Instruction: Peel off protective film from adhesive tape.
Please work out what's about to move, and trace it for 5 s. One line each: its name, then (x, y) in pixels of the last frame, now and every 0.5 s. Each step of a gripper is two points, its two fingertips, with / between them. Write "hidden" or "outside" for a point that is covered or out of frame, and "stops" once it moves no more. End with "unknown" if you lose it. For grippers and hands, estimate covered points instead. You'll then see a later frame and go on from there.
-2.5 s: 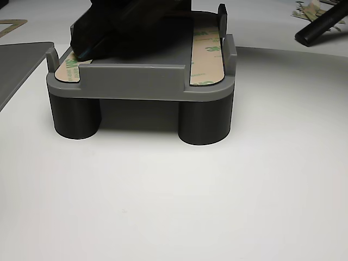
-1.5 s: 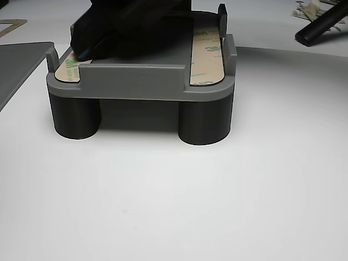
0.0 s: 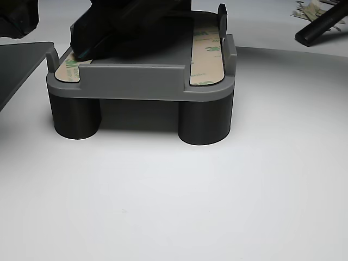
left gripper: (18, 38)/(26, 34) (21, 48)/(29, 44) (25, 58)/(33, 54) (33, 67)/(41, 63) (40, 76)/(48, 73) (46, 84)/(54, 80) (50, 90)/(58, 87) (51, 95)/(58, 91) stops

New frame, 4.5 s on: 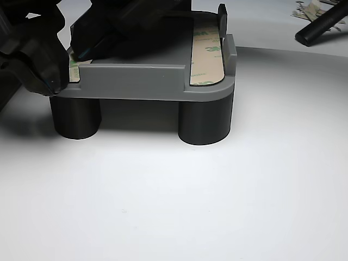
left gripper: (52, 96)/(60, 91) (52, 96)/(60, 92) (52, 97)/(60, 92) (52, 95)/(60, 91) (52, 94)/(59, 90) (52, 93)/(60, 89) (53, 90)/(60, 86) (54, 88)/(61, 84) stops

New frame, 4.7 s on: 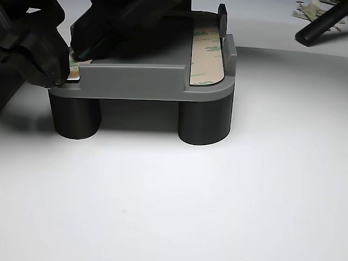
left gripper: (53, 88)/(60, 84) (50, 87)/(58, 83) (48, 86)/(56, 82) (49, 83)/(57, 79) (51, 79)/(59, 75) (54, 74)/(62, 71) (56, 76)/(64, 72) (58, 78)/(65, 74) (55, 82)/(63, 78) stops

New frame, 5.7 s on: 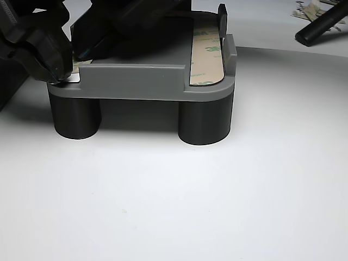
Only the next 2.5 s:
left gripper: (55, 83)/(64, 79) (49, 71)/(58, 68) outside outside outside outside

